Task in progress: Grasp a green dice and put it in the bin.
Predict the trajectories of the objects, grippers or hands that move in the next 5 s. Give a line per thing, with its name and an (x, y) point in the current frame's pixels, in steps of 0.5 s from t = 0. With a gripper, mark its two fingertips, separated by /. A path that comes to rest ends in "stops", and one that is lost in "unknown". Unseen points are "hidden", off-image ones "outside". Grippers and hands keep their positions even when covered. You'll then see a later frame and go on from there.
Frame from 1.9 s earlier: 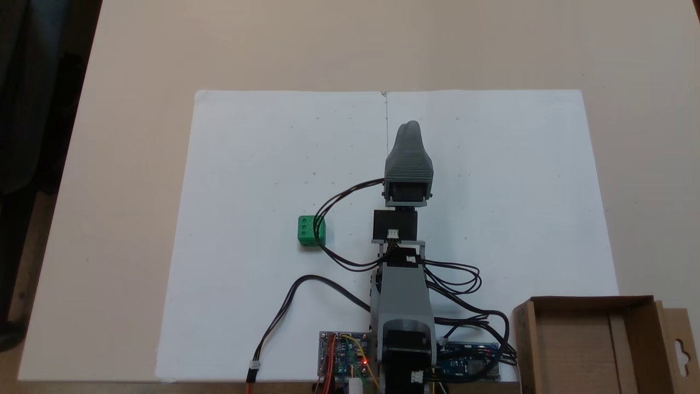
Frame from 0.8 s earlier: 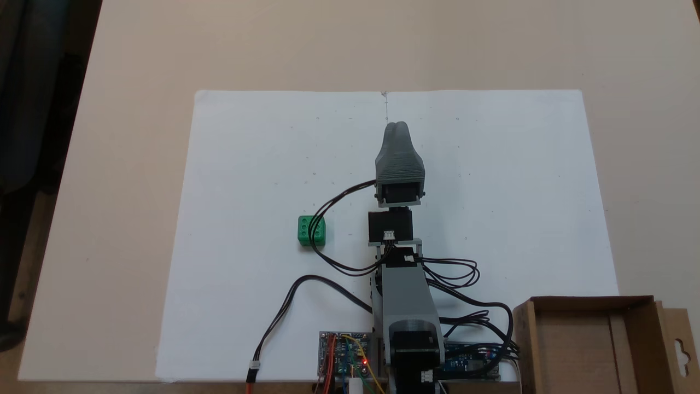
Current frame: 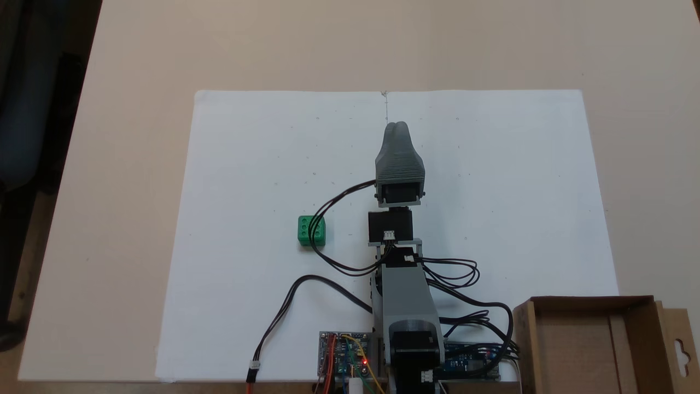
gripper: (397, 133)/(390, 133) (394, 126)/(389, 134) (392, 70)/(387, 98) (374, 58)/(368, 102) (335, 167)/(340, 211) (303, 185)/(314, 226) (294, 193)/(302, 234) (299, 190)/(296, 231) (294, 187)/(289, 227) (304, 190)/(296, 229) (299, 194)/(292, 231)

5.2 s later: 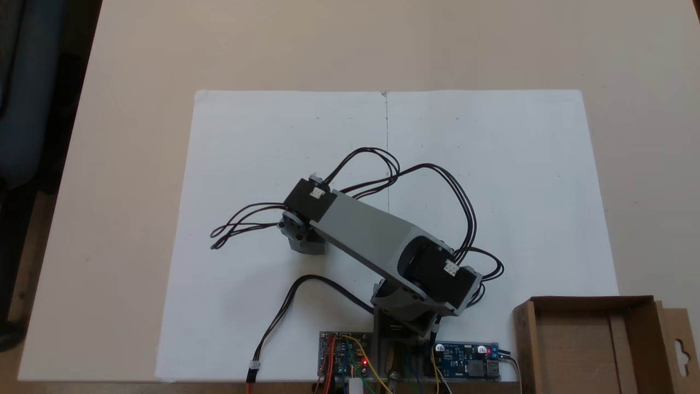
gripper: (303, 199)/(296, 235) (300, 203)/(294, 239) (306, 210)/(300, 245) (303, 214)/(298, 247) (304, 216)/(299, 249) (307, 220)/(303, 249) (306, 230)/(303, 248) (319, 127)/(312, 146) (449, 92)/(438, 110) (613, 198)/(589, 207) (663, 322)/(633, 324)

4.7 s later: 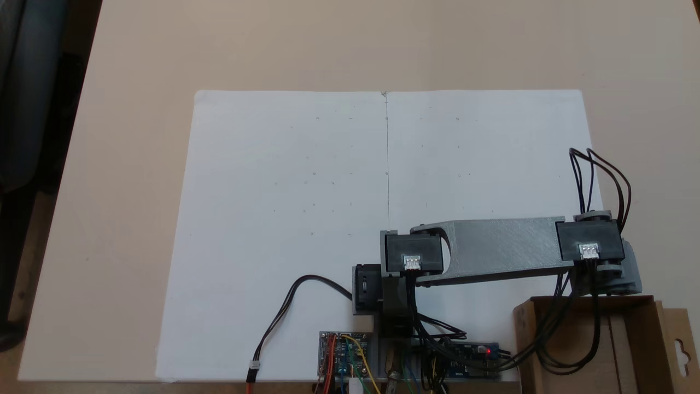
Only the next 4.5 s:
gripper: (640, 264)/(613, 269) (666, 332)/(629, 332) (646, 185)/(600, 212) (448, 48)/(433, 93) (396, 120)/(390, 158) (394, 159)/(389, 190) (397, 140)/(390, 167) (398, 129)/(391, 150) (400, 125)/(393, 139) (402, 127)/(394, 134)

